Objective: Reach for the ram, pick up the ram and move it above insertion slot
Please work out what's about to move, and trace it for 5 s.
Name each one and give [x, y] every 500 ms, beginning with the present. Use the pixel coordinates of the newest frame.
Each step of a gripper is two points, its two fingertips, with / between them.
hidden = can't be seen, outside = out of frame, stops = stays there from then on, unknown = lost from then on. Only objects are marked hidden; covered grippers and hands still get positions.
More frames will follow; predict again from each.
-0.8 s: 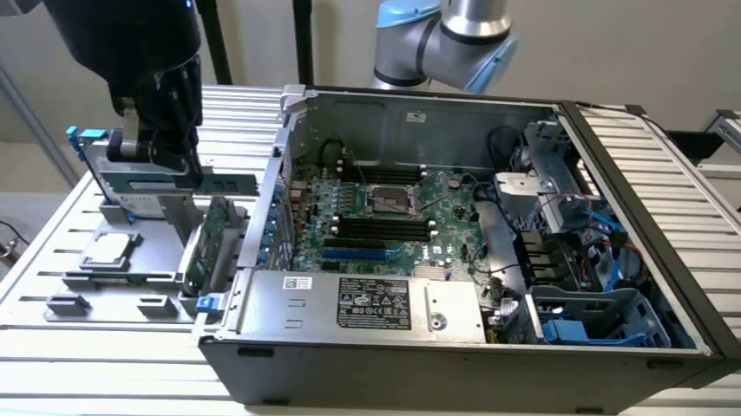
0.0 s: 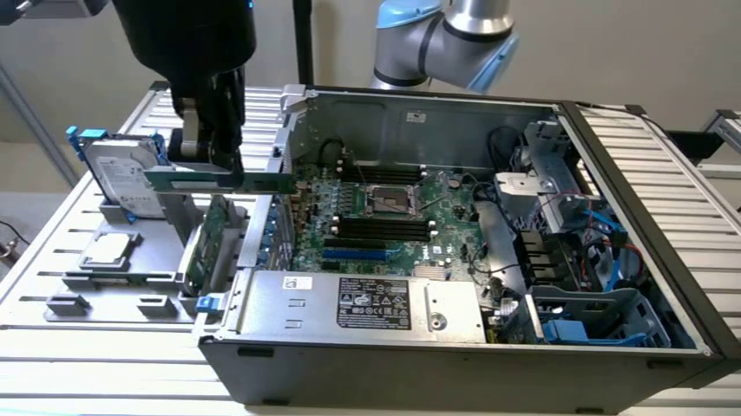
green RAM stick: [220, 183] [244, 179] [269, 176] [293, 173] [314, 168] [329, 160] [344, 153] [356, 150] [367, 149] [374, 150] [382, 150]
black robot gripper: [229, 186]/[232, 179] [253, 183]/[255, 176] [277, 179]/[279, 172] [301, 175]/[302, 169] [321, 170]/[322, 164] [337, 163]/[338, 157] [352, 156]/[354, 150] [365, 154]/[366, 148] [376, 153]/[377, 147] [383, 153]/[384, 148] [391, 154]/[392, 148]

